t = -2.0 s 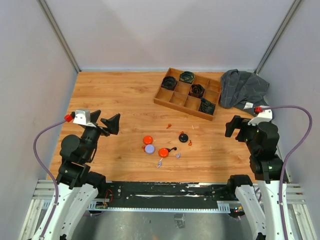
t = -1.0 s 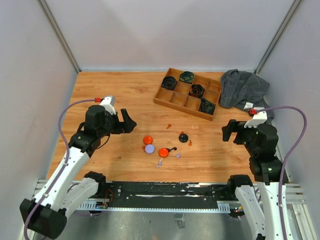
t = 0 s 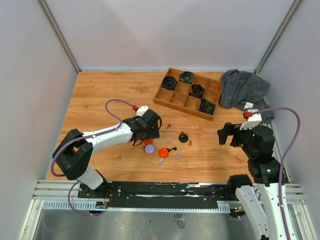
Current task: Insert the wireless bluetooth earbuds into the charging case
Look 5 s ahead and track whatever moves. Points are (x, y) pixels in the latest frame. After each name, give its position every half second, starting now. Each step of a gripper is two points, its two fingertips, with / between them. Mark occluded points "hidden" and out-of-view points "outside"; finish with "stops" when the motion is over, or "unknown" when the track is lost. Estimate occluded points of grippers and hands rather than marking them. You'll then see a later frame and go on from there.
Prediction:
orange charging case: (147, 140) (147, 140) (147, 140) (157, 133) (166, 126) (170, 126) (171, 127) (171, 126) (172, 123) (170, 124) (167, 128)
robot's left gripper: (140, 136)/(155, 134) (143, 140)/(154, 138) (145, 138)/(154, 137) (150, 125)/(159, 129) (163, 118)/(169, 127) (172, 121)/(175, 132) (173, 121)/(176, 132) (171, 119)/(176, 133) (161, 120)/(170, 136) (156, 117)/(164, 129) (164, 127)/(166, 134)
robot's right gripper: (218, 130)/(237, 129) (218, 131)/(237, 129) (217, 130)/(236, 129) (208, 128)/(225, 124) (194, 123)/(207, 119) (175, 125)/(184, 118) (171, 126)/(176, 121) (171, 125)/(173, 124) (172, 124)/(174, 122) (171, 125)/(172, 122) (168, 128)/(169, 125)

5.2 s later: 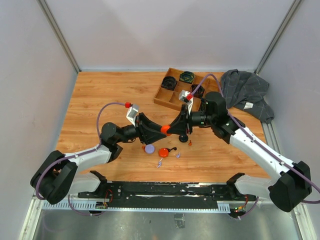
orange charging case: (166, 130) (165, 134) (164, 135) (162, 137) (159, 136) (155, 134) (153, 134) stops
robot's left gripper: (166, 129)/(166, 135) (166, 134)/(166, 138) (164, 135)/(164, 139) (162, 138)/(162, 142) (159, 137)/(160, 140) (154, 135)/(156, 138) (152, 135)/(154, 138) stops
robot's right gripper: (167, 131)/(167, 129) (166, 135)/(166, 132) (165, 137)/(166, 131) (166, 134)/(168, 126) (169, 130)/(175, 120) (181, 139)/(192, 132) (185, 144)/(194, 140) (188, 144)/(197, 141) (200, 141)/(209, 139) (197, 138)/(207, 136) (190, 142)/(197, 139)

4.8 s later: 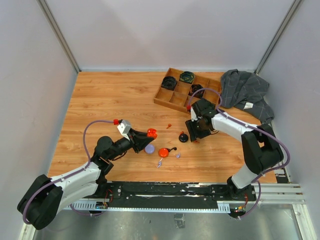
orange charging case: (152, 134) (152, 134) (152, 134) (153, 133) (153, 129) (155, 127) (154, 126) (153, 126) (152, 125) stops
robot's left gripper: (151, 135)/(153, 137) (152, 135)/(153, 137) (152, 135)/(154, 138) (153, 134)/(155, 137) (153, 129)/(155, 133) (155, 128)/(157, 132) (155, 128)/(156, 132) (154, 127)/(156, 131) (153, 126)/(155, 130) stops
robot's right gripper: (191, 141)/(199, 138) (191, 144)/(196, 142) (193, 143)/(195, 142) (189, 136)/(191, 135) (176, 122)/(178, 121) (163, 122)/(165, 120) (155, 126)/(156, 124) (154, 126)/(155, 125) (154, 124)/(156, 123) (152, 124)/(154, 123) (151, 125)/(152, 124)

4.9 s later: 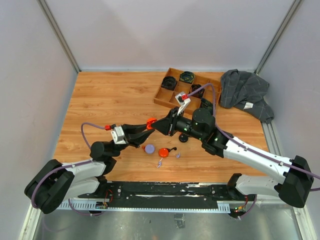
orange charging case: (151, 124) (151, 124) (146, 122) (142, 121) (132, 119) (127, 125) (127, 125) (126, 125) (126, 125) (127, 125) (133, 125)
lavender charging case: (150, 149) (150, 149) (150, 149) (150, 149) (150, 149) (150, 149) (150, 149) (155, 151) stops
robot's left gripper: (152, 125)/(154, 128) (152, 125)/(154, 128) (148, 126)/(150, 129) (142, 122)/(145, 124) (131, 120)/(134, 120) (127, 127)/(130, 127) (127, 128)/(129, 127) (127, 127)/(130, 127) (126, 127)/(129, 127) (127, 127)/(130, 127) (133, 126)/(136, 127)
robot's right gripper: (151, 125)/(153, 124) (151, 125)/(154, 123) (154, 127)/(162, 122) (159, 133)/(169, 125) (151, 147)/(160, 138) (142, 153)/(148, 146) (141, 155)/(146, 149) (145, 153)/(150, 148) (142, 150)/(146, 146) (146, 147)/(148, 146) (150, 138)/(151, 137)

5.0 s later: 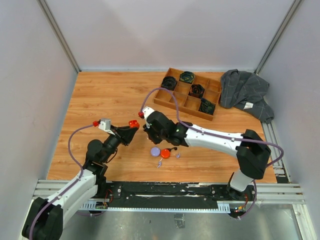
orange charging case: (134, 125) (141, 127) (146, 130) (148, 131) (147, 131) (147, 130) (148, 130) (152, 132) (155, 132) (156, 130) (153, 125)
robot's left gripper: (134, 126)/(137, 127) (144, 129)/(146, 132) (147, 132)/(149, 135) (150, 132)/(151, 136) (149, 132)/(150, 136) (149, 131)/(150, 134) (149, 131)/(151, 134) (152, 134)/(153, 138) (157, 136)/(158, 140) (158, 131)/(159, 135) (153, 124)/(155, 126)
robot's right gripper: (150, 137)/(152, 136) (158, 124)/(160, 122) (155, 123)/(157, 121) (147, 129)/(149, 126) (146, 130)/(148, 127) (146, 130)/(147, 128) (146, 132)/(150, 126) (155, 141)/(160, 124) (157, 150)/(159, 129) (158, 147)/(160, 128) (163, 141)/(170, 123)

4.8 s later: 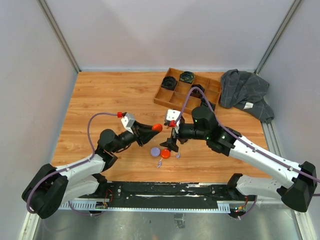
orange charging case: (157, 128) (145, 120) (138, 120) stops
robot's left gripper: (157, 128)/(158, 131) (142, 121)/(145, 121) (137, 120)/(140, 119) (129, 124)/(137, 120) (134, 131)/(145, 129) (143, 144)/(154, 147) (147, 147)/(158, 152) (148, 147)/(159, 154) (150, 147)/(159, 152) (149, 147)/(158, 149) (147, 150)/(158, 154)
robot's right gripper: (160, 144)/(164, 125) (170, 137)/(182, 123) (173, 135)/(186, 122) stops

